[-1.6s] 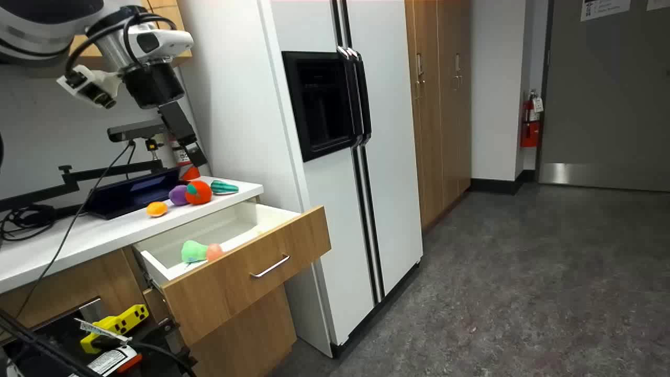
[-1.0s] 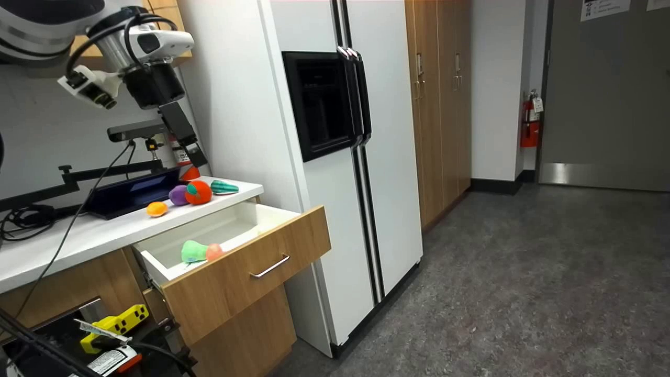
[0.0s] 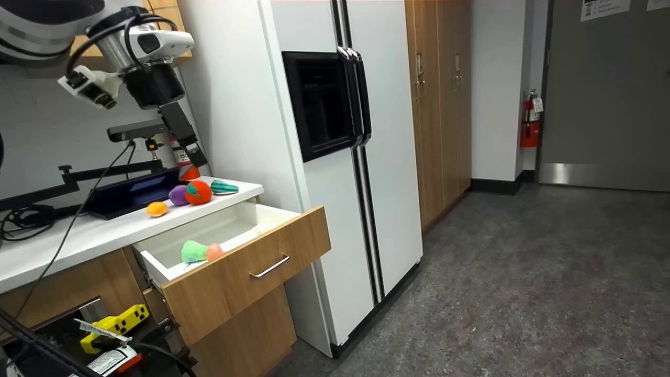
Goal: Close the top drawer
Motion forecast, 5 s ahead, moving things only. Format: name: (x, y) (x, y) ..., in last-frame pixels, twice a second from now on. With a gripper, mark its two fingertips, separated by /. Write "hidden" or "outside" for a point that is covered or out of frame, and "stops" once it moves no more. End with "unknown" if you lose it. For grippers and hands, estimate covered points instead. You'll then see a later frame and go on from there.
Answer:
gripper: (201, 164)/(199, 162) (201, 166)/(199, 164) (202, 167)/(199, 165) (203, 170)/(200, 167) (203, 169)/(200, 167) (208, 185)/(204, 182) (225, 213)/(217, 208) (226, 217)/(217, 212) (248, 232)/(239, 227) (264, 235)/(254, 231) (264, 240)/(255, 235)

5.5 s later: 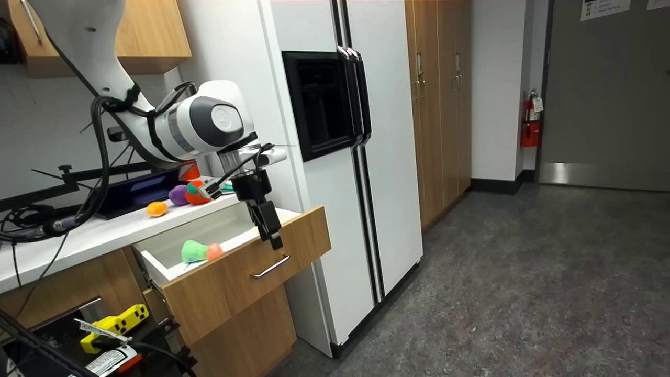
wooden drawer with metal handle: (234, 261) (234, 261) (232, 260) (223, 255) (213, 251) (204, 246) (194, 241) (189, 239) stops
light green plush toy: (194, 251) (194, 251) (192, 250) (187, 249) (181, 246) (178, 245) hidden hidden hidden hidden hidden
peach-coloured plush toy: (215, 253) (214, 253) (213, 252) (207, 249) (199, 246) (195, 243) hidden hidden hidden hidden hidden
gripper: (277, 248)/(266, 240) (279, 254)/(268, 245) (273, 248)/(268, 244) (256, 242)/(255, 241) (239, 239)/(238, 238) (220, 234)/(219, 233) (195, 235)/(194, 234) (186, 235)/(186, 234) (185, 234)/(184, 233) (190, 226)/(189, 225) (199, 197)/(197, 197)

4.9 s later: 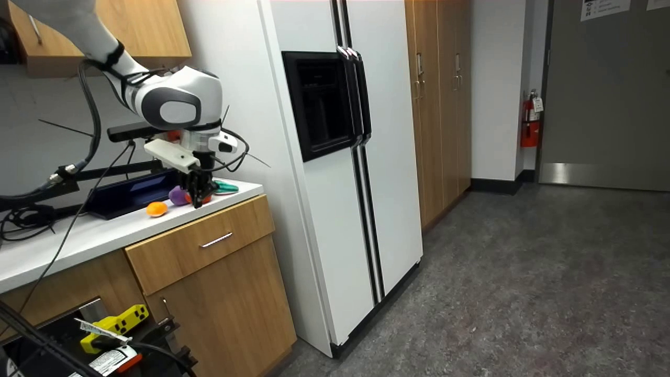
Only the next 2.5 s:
gripper: (198, 207)/(197, 206) (199, 178)/(193, 176) (212, 173)/(190, 165) (218, 167)/(189, 157) stops

